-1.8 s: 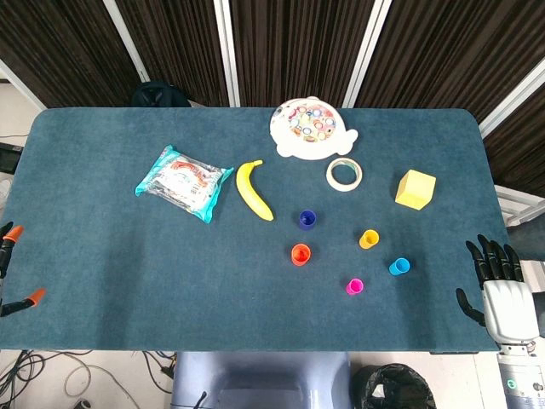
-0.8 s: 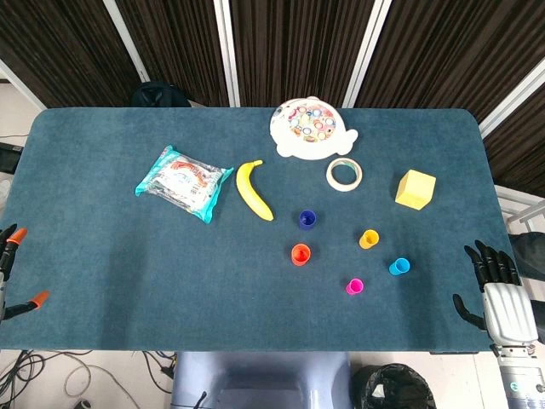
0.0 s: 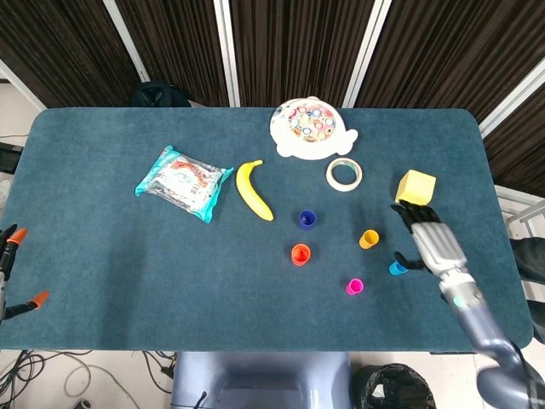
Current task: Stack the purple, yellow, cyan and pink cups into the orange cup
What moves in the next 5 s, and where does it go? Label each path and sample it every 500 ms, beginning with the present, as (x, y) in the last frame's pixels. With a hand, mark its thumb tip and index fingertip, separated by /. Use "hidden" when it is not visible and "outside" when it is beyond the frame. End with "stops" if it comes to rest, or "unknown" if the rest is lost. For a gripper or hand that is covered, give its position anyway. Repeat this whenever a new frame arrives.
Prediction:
purple cup: (307, 220) (307, 220) (307, 220) (307, 220) (307, 219) (306, 218) (303, 220) (303, 233) (302, 245) stops
right robot hand: (396, 253)/(392, 206) (326, 228)/(317, 197) (296, 226)/(290, 199) (305, 228)/(300, 203) (307, 228)/(304, 207) (305, 226)/(302, 209) (302, 229)/(299, 211) (304, 242)/(298, 224) (304, 254)/(296, 236) (304, 258)/(296, 240) (304, 259)/(296, 240)

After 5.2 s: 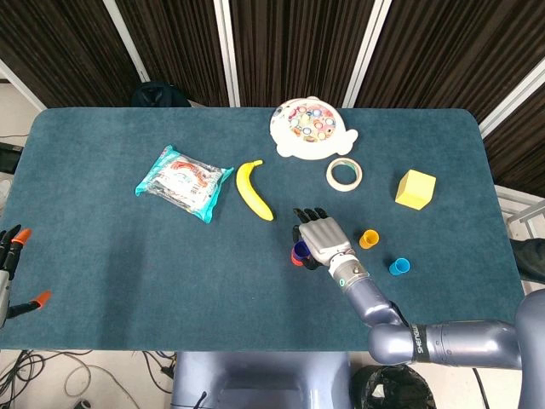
yellow cup: (369, 239) (369, 239) (369, 239) hidden (369, 239) (369, 239) (369, 239) (366, 238) (355, 236) (325, 239) (303, 245)
right robot hand: (303, 260)/(295, 241) (306, 261)/(298, 241) (311, 255)/(296, 212) (351, 240)/(342, 199) (371, 245)/(366, 212) (374, 250)/(370, 222) (372, 247)/(370, 229) (368, 247)/(367, 229) (358, 244)/(356, 226) (329, 247)/(325, 229) (308, 253)/(303, 234)

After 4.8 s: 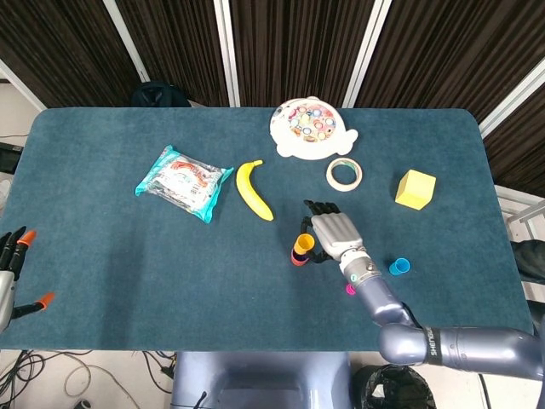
left robot hand: (54, 293)/(35, 231) (54, 294)/(36, 231) (56, 295)/(39, 232) (56, 294)/(39, 232) (56, 294)/(39, 232) (57, 294)/(41, 232) (59, 294)/(43, 233) stops
right robot hand: (309, 252)/(303, 233) (307, 254)/(302, 236) (310, 257)/(305, 238) (311, 260)/(306, 241) (314, 268)/(304, 220) (360, 263)/(353, 208) (388, 274)/(382, 224) (393, 281)/(388, 242) (396, 278)/(394, 249) (399, 276)/(398, 252) (400, 276)/(400, 255)

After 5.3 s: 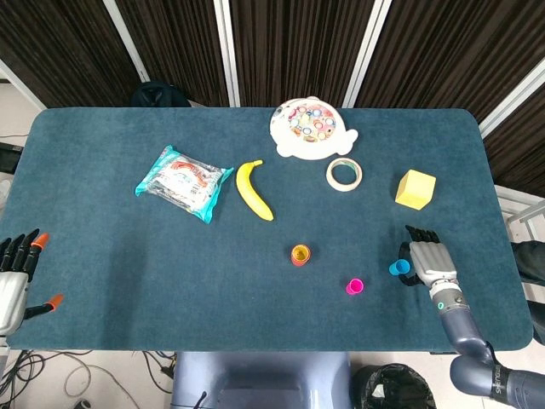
cyan cup: (399, 268) (390, 256) (342, 242) (306, 248) (301, 249) (308, 251) (305, 250) (301, 254) stops
right robot hand: (400, 276)/(401, 258) (391, 264)/(392, 246) (345, 251)/(343, 233) (309, 257)/(305, 238) (303, 257)/(300, 239) (312, 260)/(308, 241) (312, 260)/(306, 238) (316, 263)/(306, 222) (348, 282)/(338, 247) (362, 297)/(352, 264) (360, 298)/(353, 274)

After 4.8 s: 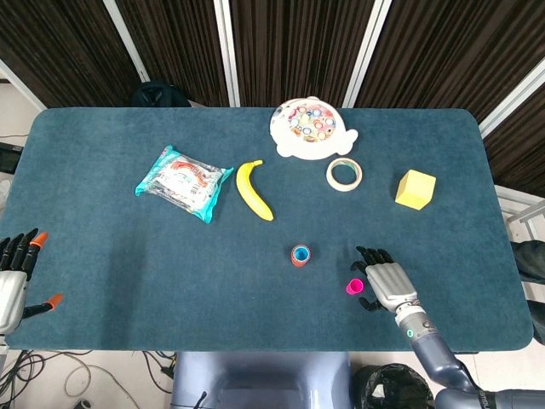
pink cup: (354, 286) (354, 286) (354, 287) (354, 288) (342, 275) (319, 258) (307, 251) (307, 252) (301, 253) stops
right robot hand: (360, 299)/(352, 269) (359, 297)/(354, 277) (356, 297)/(352, 279) (354, 297)/(351, 280) (341, 284)/(338, 268) (319, 266)/(315, 249) (307, 261)/(302, 244) (307, 262)/(302, 245) (307, 262)/(296, 231) (325, 260)/(315, 210) (377, 256)/(376, 202)

